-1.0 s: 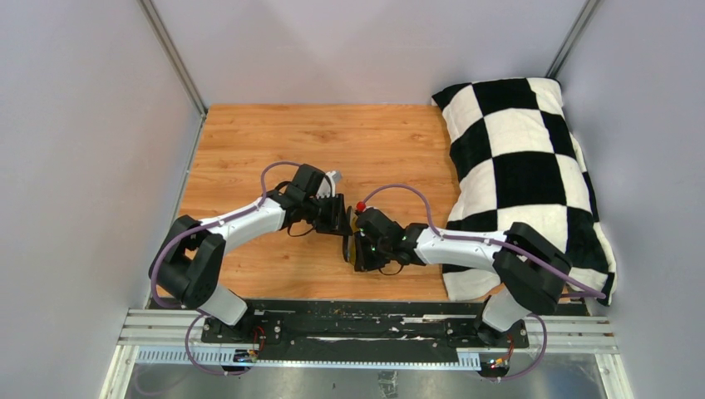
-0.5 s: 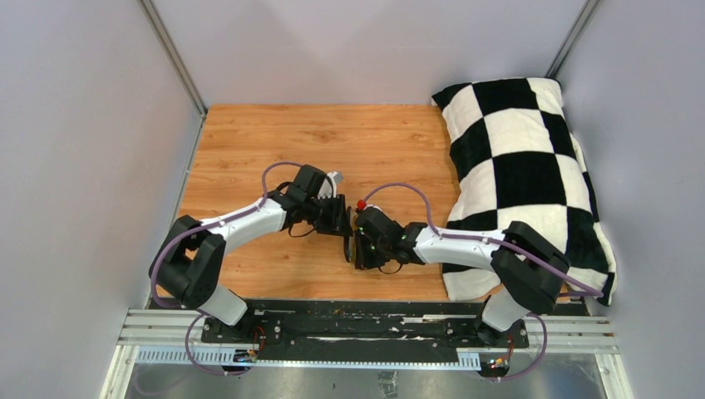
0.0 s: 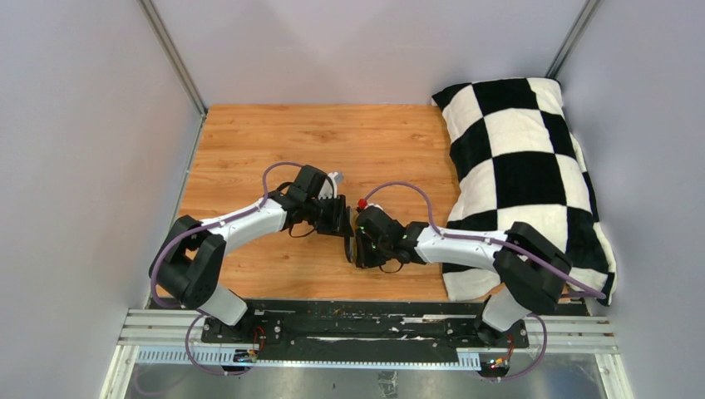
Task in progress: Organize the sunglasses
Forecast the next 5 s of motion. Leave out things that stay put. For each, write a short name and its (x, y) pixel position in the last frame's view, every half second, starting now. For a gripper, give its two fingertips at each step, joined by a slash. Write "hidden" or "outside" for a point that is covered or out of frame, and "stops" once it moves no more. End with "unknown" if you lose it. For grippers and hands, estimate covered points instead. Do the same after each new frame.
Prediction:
black glasses case: (359, 237) (360, 238) (361, 239) (361, 239) (362, 238) (363, 238) (365, 239) (366, 239) (373, 240) (379, 245) (383, 248)
robot's left gripper: (345, 234)/(354, 234) (344, 235)/(353, 235) (344, 235)/(353, 234) (345, 232)/(354, 232) (349, 230)/(358, 230) (358, 230)/(365, 230) (366, 234)/(373, 234) (362, 234)/(370, 234) (357, 232)/(366, 233) (353, 231)/(372, 233) (356, 232)/(381, 241)
robot's right gripper: (357, 263)/(360, 263) (361, 254)/(366, 253) (381, 233)/(388, 234) (375, 231)/(379, 233) (375, 235)/(376, 236) (376, 236)/(376, 236) (375, 236)/(375, 236) (377, 235)/(378, 235) (381, 232)/(392, 235) (396, 234)/(409, 236) (404, 232)/(424, 239)

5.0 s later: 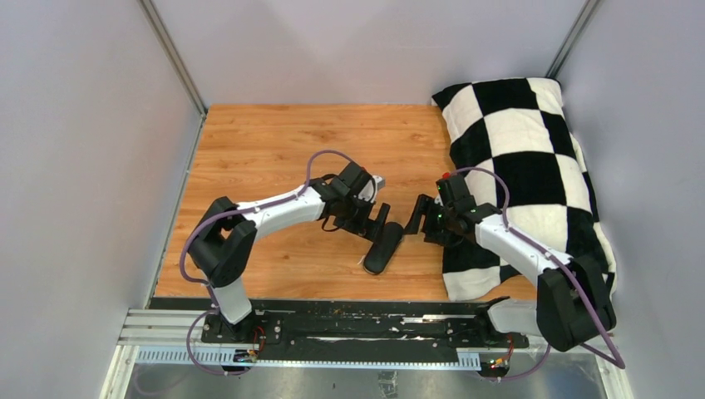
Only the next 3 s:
black glasses case: (383, 248) (383, 248) (383, 247) (382, 245) (371, 208) (362, 179) (361, 180)
robot's left gripper: (357, 232)/(382, 242) (379, 220)/(405, 235) (382, 225)/(405, 243) (384, 228)/(400, 241) (363, 199)/(380, 209) (354, 168)/(380, 175) (317, 162)/(349, 169)
robot's right gripper: (405, 231)/(425, 239) (439, 214)/(459, 226) (450, 211)/(471, 223) (450, 211)/(471, 223) (449, 214)/(470, 226) (447, 219)/(469, 231) (461, 195)/(488, 202)

